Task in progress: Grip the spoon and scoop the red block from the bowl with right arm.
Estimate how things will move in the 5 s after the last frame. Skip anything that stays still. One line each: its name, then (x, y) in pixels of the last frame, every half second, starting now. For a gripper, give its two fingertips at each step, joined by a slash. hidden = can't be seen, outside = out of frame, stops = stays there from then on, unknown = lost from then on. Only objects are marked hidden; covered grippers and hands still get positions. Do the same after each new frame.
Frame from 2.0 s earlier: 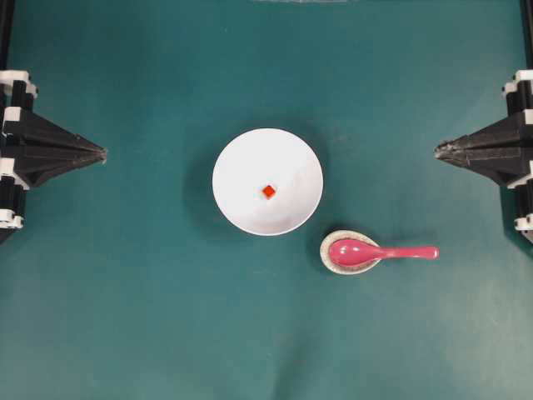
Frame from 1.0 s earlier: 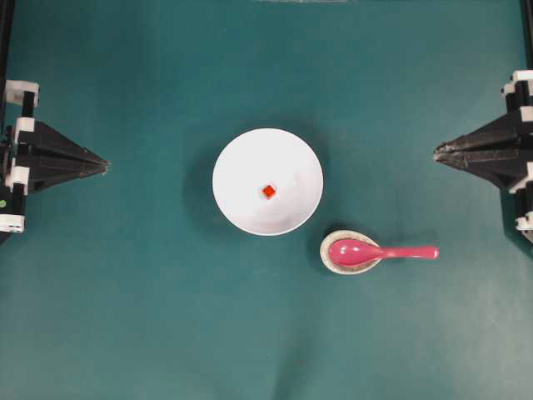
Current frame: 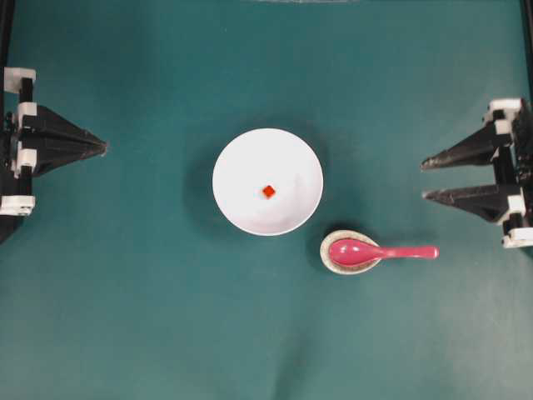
robot's right gripper: (434, 209)/(427, 154) (422, 235)/(415, 187) (413, 256)/(408, 210) (414, 264)/(410, 218) (410, 271)/(406, 226) (409, 272)/(405, 228) (409, 273)/(405, 229) (410, 276)/(405, 232) (410, 275)/(405, 233) (411, 274)/(406, 234) (408, 269)/(404, 231)

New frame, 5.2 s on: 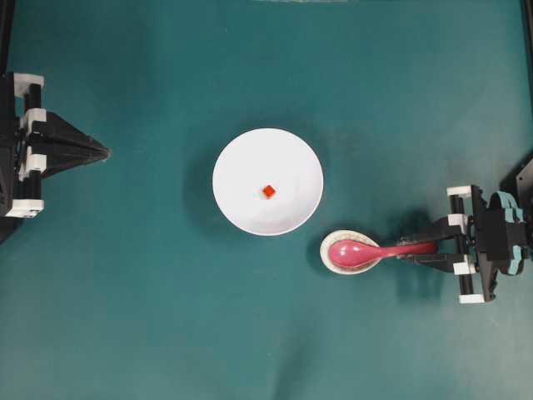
pink spoon: (379, 252) (381, 246) (383, 240) (385, 217) (386, 183) (368, 172) (343, 173) (322, 174) (307, 175) (307, 179) (296, 181)
robot's left gripper: (119, 147)/(119, 154) (119, 147)/(119, 154) (119, 147)/(119, 154) (118, 146)/(118, 154) (117, 148)/(117, 156) (111, 162)/(110, 170) (104, 163)/(104, 171) stops
robot's right gripper: (408, 265)/(405, 234) (407, 265)/(404, 236) (418, 265)/(413, 234) (417, 231)/(413, 199) (422, 186)/(420, 153) (401, 174)/(398, 140) (368, 181)/(366, 149) (339, 178)/(335, 147) (325, 174)/(321, 143) (324, 179)/(319, 149) (312, 184)/(307, 155)

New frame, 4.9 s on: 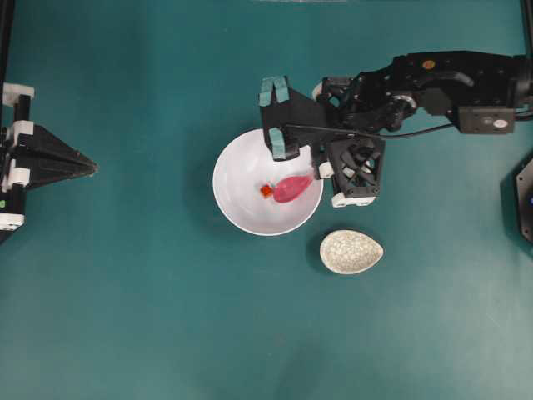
pink spoon: (301, 182) (279, 178) (271, 174) (266, 170) (267, 172) (268, 174) (276, 174) (278, 171) (277, 171) (275, 172) (273, 174)
small red block: (266, 191) (250, 178) (242, 175) (235, 173) (234, 172) (233, 171) (240, 173) (239, 171) (237, 170) stops
robot's right gripper: (315, 182)/(311, 153) (293, 178)/(288, 149) (283, 172)/(280, 143) (277, 171)/(275, 141) (283, 177)/(281, 148) (284, 178)/(282, 148) (289, 179)/(288, 150) (295, 177)/(296, 148) (291, 174)/(292, 145) (291, 183)/(291, 153) (291, 183)/(293, 154)

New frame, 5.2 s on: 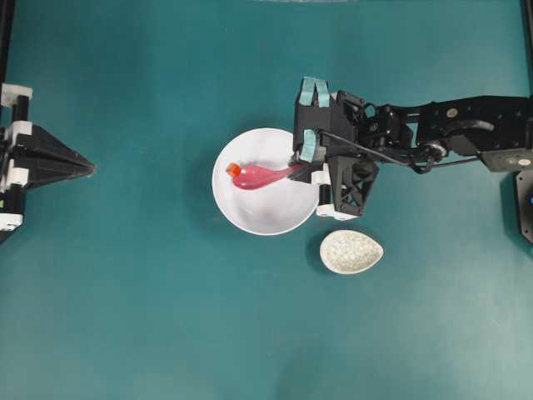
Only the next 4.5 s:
pink spoon: (272, 174) (268, 172) (274, 174) (289, 177) (303, 178) (304, 177) (300, 176) (302, 173) (304, 169) (306, 166)
small red block: (233, 170) (232, 169) (241, 173) (255, 175) (269, 176) (268, 175) (264, 174) (264, 171) (265, 168) (266, 164)
robot's left gripper: (102, 164)/(102, 172) (102, 164)/(102, 172) (102, 164)/(102, 172) (101, 166)/(101, 173) (98, 166)/(97, 174) (86, 162)/(85, 170) stops
robot's right gripper: (290, 182)/(291, 153) (283, 177)/(285, 148) (292, 186)/(294, 156) (309, 187)/(310, 156) (327, 189)/(328, 158) (326, 189)/(327, 158) (324, 188)/(325, 157) (317, 185)/(318, 152) (331, 179)/(331, 145) (334, 177)/(334, 142)

